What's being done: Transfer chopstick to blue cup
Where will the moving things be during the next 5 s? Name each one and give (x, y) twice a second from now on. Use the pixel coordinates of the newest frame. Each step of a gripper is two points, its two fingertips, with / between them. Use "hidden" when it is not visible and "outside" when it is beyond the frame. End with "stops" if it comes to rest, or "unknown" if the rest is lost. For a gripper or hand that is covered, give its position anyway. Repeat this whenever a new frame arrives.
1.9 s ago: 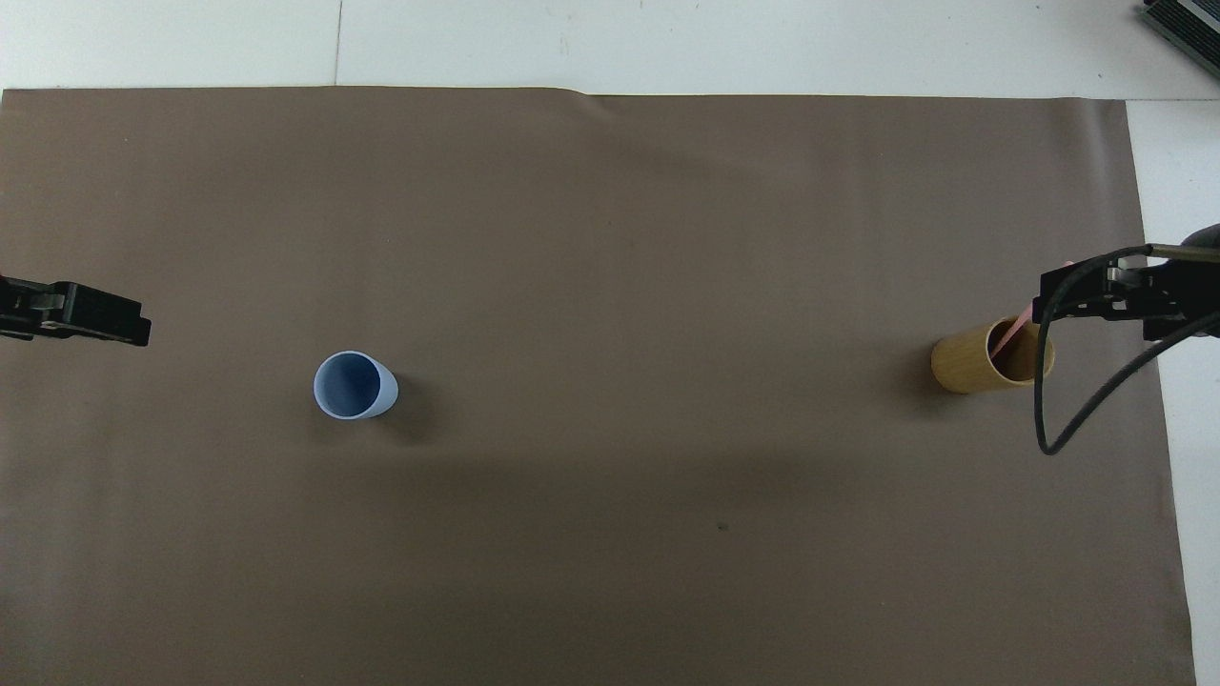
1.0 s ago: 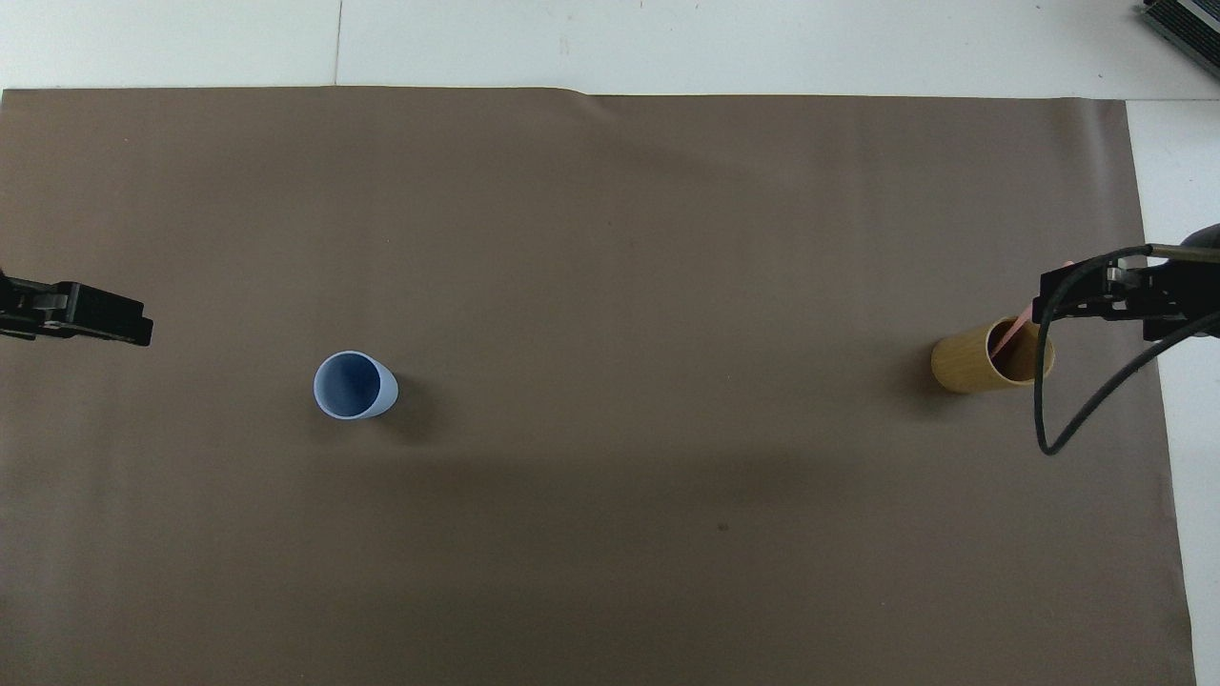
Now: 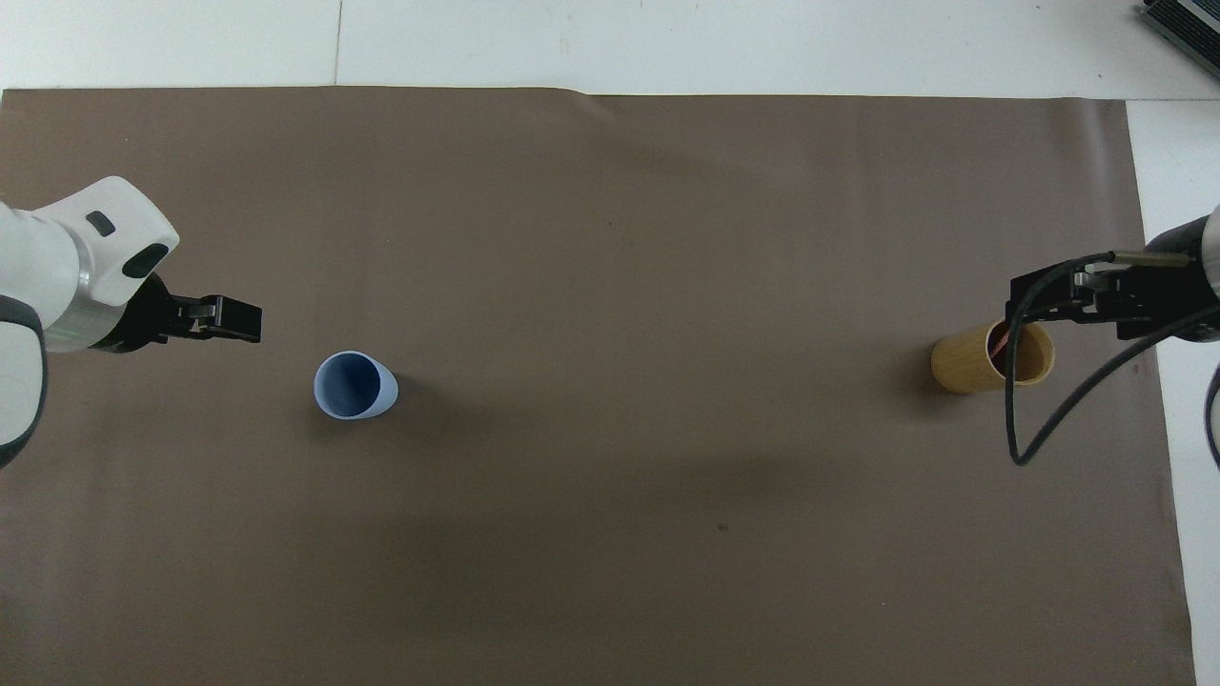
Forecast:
blue cup: (355, 385) (355, 385) (355, 385) (353, 378) (408, 356) (491, 352) (575, 374) (622, 390) (633, 379) stops
robot's left gripper: (246, 328)/(158, 329) (321, 364)/(244, 367) (346, 386)/(277, 389) (322, 386)/(311, 386) (347, 350)/(343, 350) (518, 359)/(514, 359) (579, 388)/(575, 388) (597, 385)/(594, 385) (598, 376)/(594, 376) stops
robot's right gripper: (1119, 326)/(1014, 315) (1116, 326)/(1011, 315) (1142, 333)/(1037, 319) (1149, 334)/(1044, 319) (1150, 334)/(1046, 319) (1150, 334)/(1046, 319) (1154, 316)/(1052, 300) (1158, 282)/(1070, 272) (1098, 273)/(1020, 276) (1066, 275)/(1044, 278) (1065, 249)/(1058, 250)

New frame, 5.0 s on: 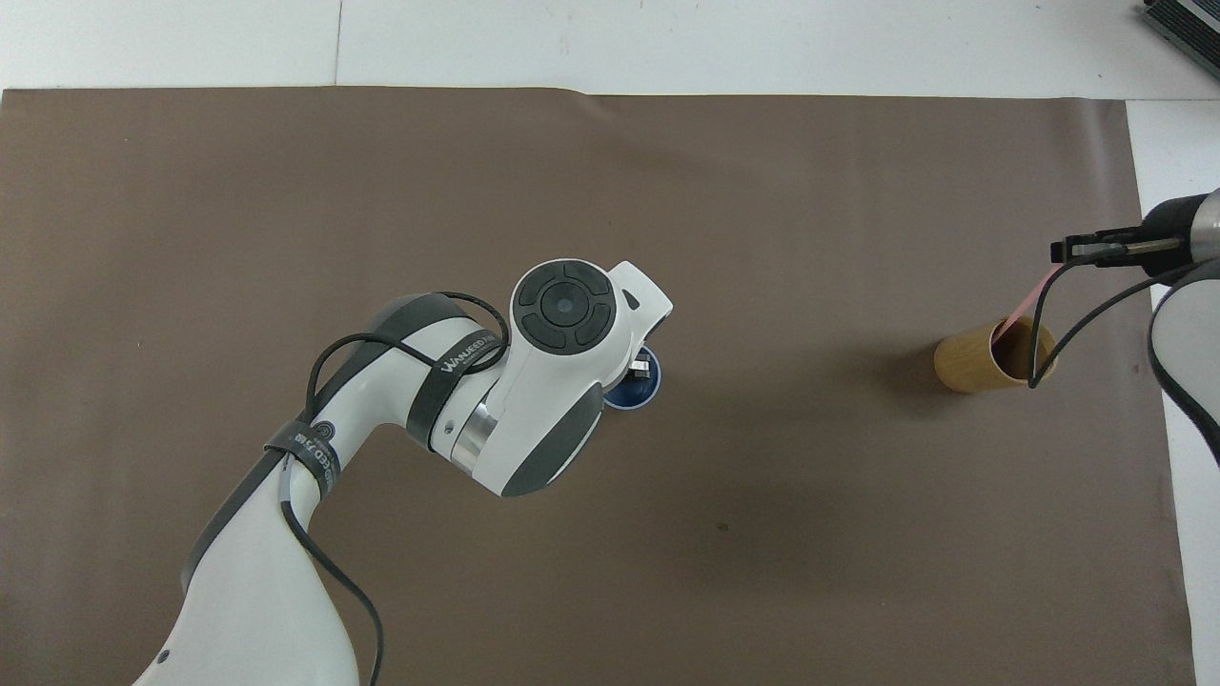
blue cup: (627, 377) (608, 355) (607, 357) (599, 360) stops
pink chopstick: (1018, 314) (1071, 301) (1071, 295) (1041, 291) (952, 294) (788, 286) (721, 288) (648, 318) (617, 332) stops
robot's left gripper: (594, 375)/(590, 375) (575, 355)/(571, 355) (573, 360)/(569, 361) (590, 362)/(550, 365) (572, 340)/(494, 347) (383, 299)/(293, 304) (243, 300)/(152, 297) (157, 314)/(53, 306) (104, 327)/outside (102, 335)/outside (109, 335)/outside
robot's right gripper: (1063, 251)/(1056, 251) (1127, 235)/(1118, 236) (1112, 224)/(1103, 226) (1074, 221)/(1065, 223) (1007, 225)/(998, 225) (832, 226)/(823, 226) (701, 246)/(692, 245) (652, 277)/(643, 278) (638, 292)/(630, 293) (625, 315)/(618, 317) (633, 318)/(599, 324)

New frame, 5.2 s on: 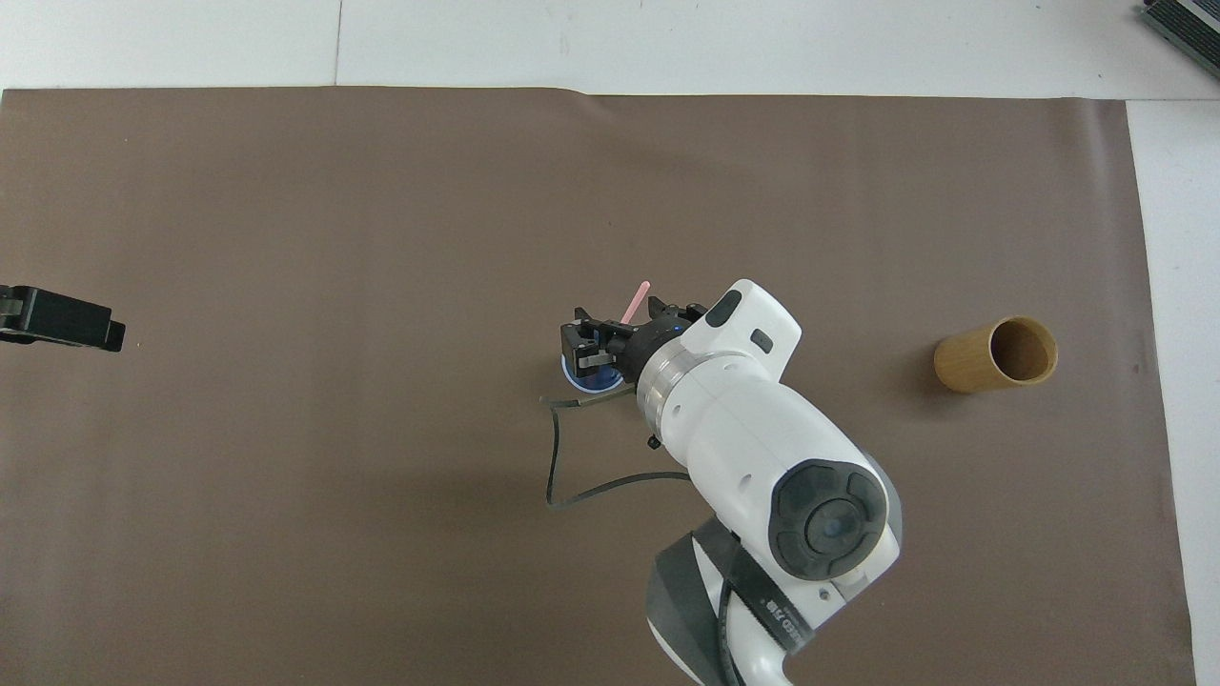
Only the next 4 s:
robot's right gripper: (646, 306)/(585, 316) (749, 259)/(662, 260) (911, 290)/(806, 280) (948, 302)/(842, 293) (989, 288)/(888, 274) (1054, 317)/(950, 304) (1095, 338)/(994, 320) (1096, 328)/(994, 316) (1104, 329)/(1002, 316)

